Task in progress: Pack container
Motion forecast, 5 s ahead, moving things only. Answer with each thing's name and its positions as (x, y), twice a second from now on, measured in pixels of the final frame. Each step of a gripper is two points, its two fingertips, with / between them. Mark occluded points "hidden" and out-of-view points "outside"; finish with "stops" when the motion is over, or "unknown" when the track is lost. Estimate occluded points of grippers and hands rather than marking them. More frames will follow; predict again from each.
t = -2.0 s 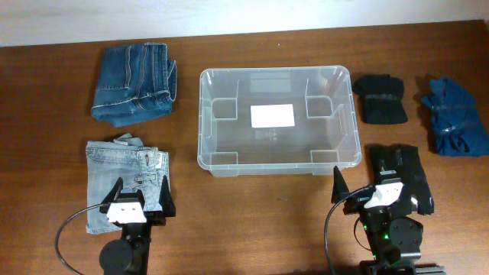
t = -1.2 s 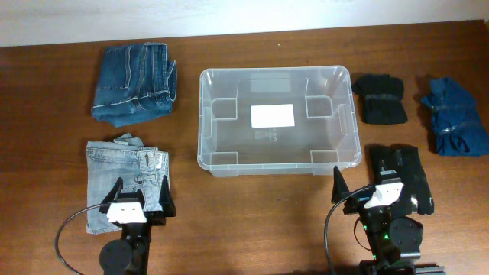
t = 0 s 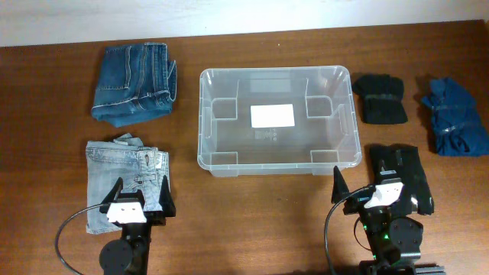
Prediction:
robot's right gripper: (337, 168)/(375, 163) (337, 168)/(375, 163) (336, 167)/(375, 159) (356, 159)/(406, 148) (400, 80)/(448, 80) (409, 72)/(446, 76) (386, 101)/(415, 104) (386, 97)/(414, 97) (379, 102)/(405, 103) (378, 104)/(397, 105) (384, 104)/(386, 105)

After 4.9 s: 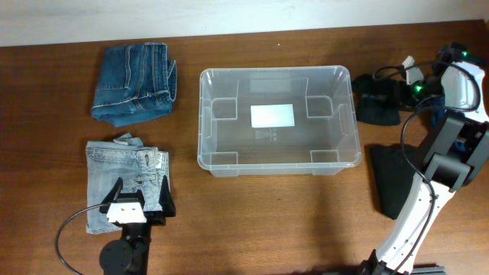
small black taped clothing bundle: (377, 100) (382, 69) (363, 59) (314, 82) (265, 105) (244, 117) (237, 124) (236, 131) stops
robot's right gripper: (383, 106)/(388, 107) (390, 78)/(390, 78) (423, 27)/(423, 27) (308, 63)/(308, 63) (257, 108)/(257, 108) (250, 121)/(250, 121) (237, 128)/(239, 128) (231, 132)/(245, 131) (254, 116)/(273, 115) (394, 62)/(431, 67) (412, 94)/(455, 89)

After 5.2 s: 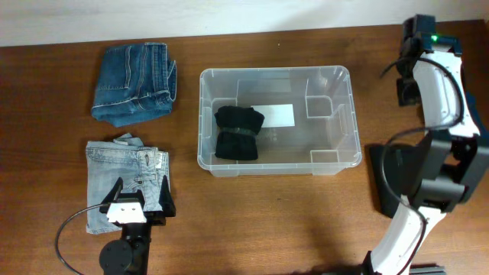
blue taped clothing bundle: (455, 118) (455, 118) (455, 118) (455, 118) (458, 117) (435, 112) (372, 100) (310, 89) (285, 100) (281, 115) (281, 123)
robot's right gripper: (419, 104)/(460, 96) (429, 122)/(467, 115) (424, 128)/(459, 118) (434, 129)/(468, 121) (450, 128)/(452, 128) (451, 100)/(453, 100) (402, 42)/(406, 42) (304, 81)/(306, 82) (281, 111)/(283, 111) (277, 121)/(280, 121) (268, 125)/(287, 125)

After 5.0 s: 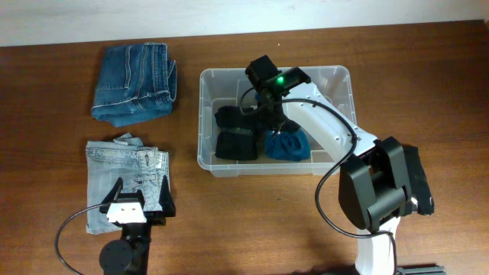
large black folded garment: (400, 180) (400, 180) (400, 180) (400, 180) (400, 180) (400, 180) (406, 173) (416, 160) (419, 155) stops
robot's right gripper: (268, 125)/(287, 125) (251, 111)/(287, 114) (330, 67)/(374, 74) (420, 114)/(470, 133) (409, 180)/(416, 183) (401, 197)/(401, 197) (395, 195)/(395, 195) (413, 167)/(413, 167) (451, 149)/(453, 152) (407, 148)/(446, 151) (410, 162)/(443, 164)

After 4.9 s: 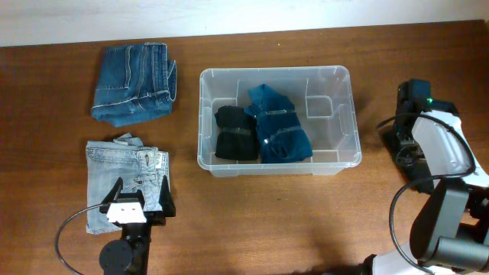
large black folded garment: (418, 156) (419, 156) (422, 155) (427, 153) (431, 149) (433, 145) (440, 131) (451, 112) (386, 91) (325, 94) (318, 116)
robot's right gripper: (411, 160)/(445, 162) (398, 169)/(429, 167) (392, 175)/(426, 171) (412, 176)/(446, 173) (417, 162)/(452, 158) (417, 150)/(453, 143) (431, 148)/(432, 148) (453, 128)/(454, 129) (387, 68)/(388, 68) (319, 92)/(320, 92) (313, 114)/(314, 113)

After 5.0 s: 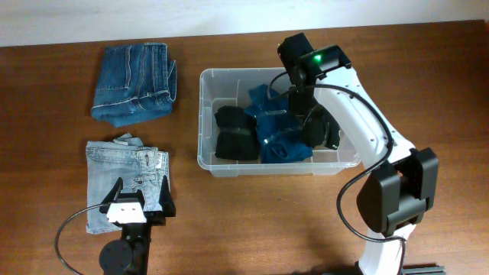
large black folded garment: (318, 116) (315, 125) (314, 125) stops
robot's right gripper: (313, 114)/(314, 113) (310, 122)/(316, 122) (305, 114)/(322, 113) (312, 109)/(312, 109) (305, 128)/(305, 128) (305, 126)/(305, 126) (324, 79)/(376, 82) (417, 161)/(478, 176) (461, 201)/outside (423, 152)/(477, 174) (347, 140)/(397, 134)

